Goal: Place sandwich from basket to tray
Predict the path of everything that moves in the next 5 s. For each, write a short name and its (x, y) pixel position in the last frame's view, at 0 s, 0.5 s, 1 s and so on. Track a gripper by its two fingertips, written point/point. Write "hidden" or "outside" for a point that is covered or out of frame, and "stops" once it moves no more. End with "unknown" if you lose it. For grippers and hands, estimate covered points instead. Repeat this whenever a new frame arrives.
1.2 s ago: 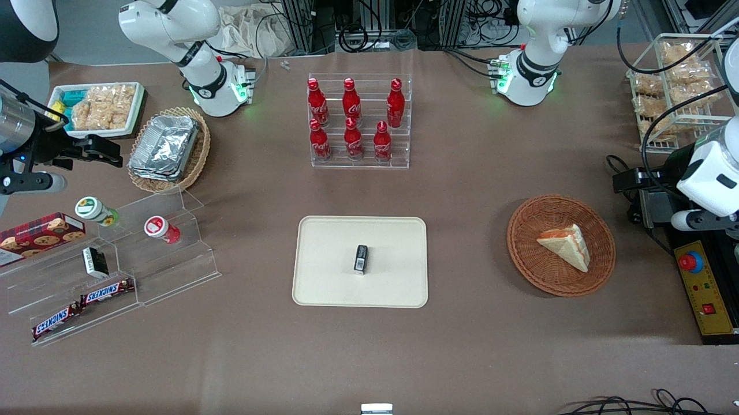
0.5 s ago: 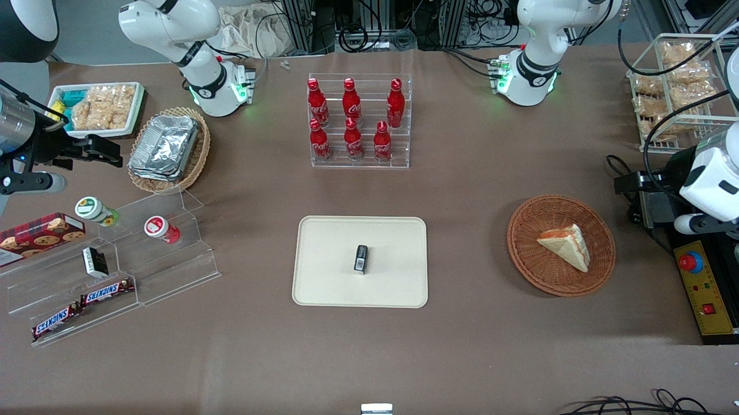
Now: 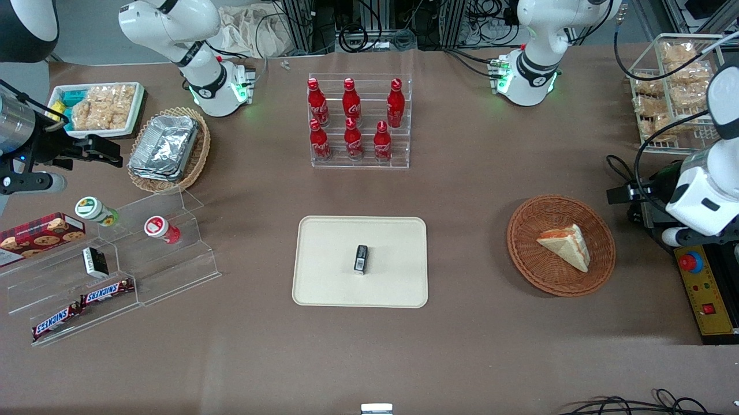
triangular sandwich: (567, 246) (567, 246) (567, 246) (567, 246) (567, 246) (567, 246) (579, 237) (592, 224) (595, 211) (586, 210) (561, 214)
gripper: (611, 206)/(655, 200) (608, 214)/(646, 206) (592, 235)/(621, 218) (578, 252)/(596, 229) (570, 254)/(585, 230) (568, 250)/(578, 236) (579, 238)/(582, 233) (599, 223)/(603, 218) (600, 210)/(605, 207) (594, 205)/(599, 202) (566, 209)/(572, 207)

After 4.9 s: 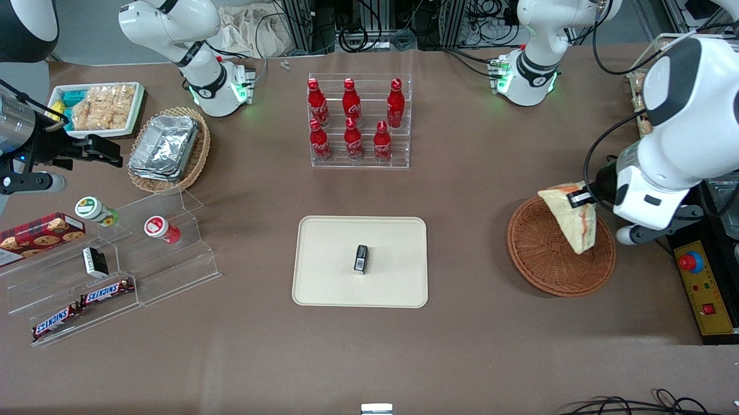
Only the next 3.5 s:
triangular sandwich: (572, 213) (519, 223) (470, 238) (428, 248) (409, 252) (402, 252) hidden (402, 252)
gripper: (575, 208)/(581, 206) (521, 217)/(527, 216) (471, 231)/(476, 231) (425, 241)/(431, 241) (410, 249)/(415, 249) (401, 245)/(417, 247) (395, 246)/(426, 247) (417, 248)/(452, 245)

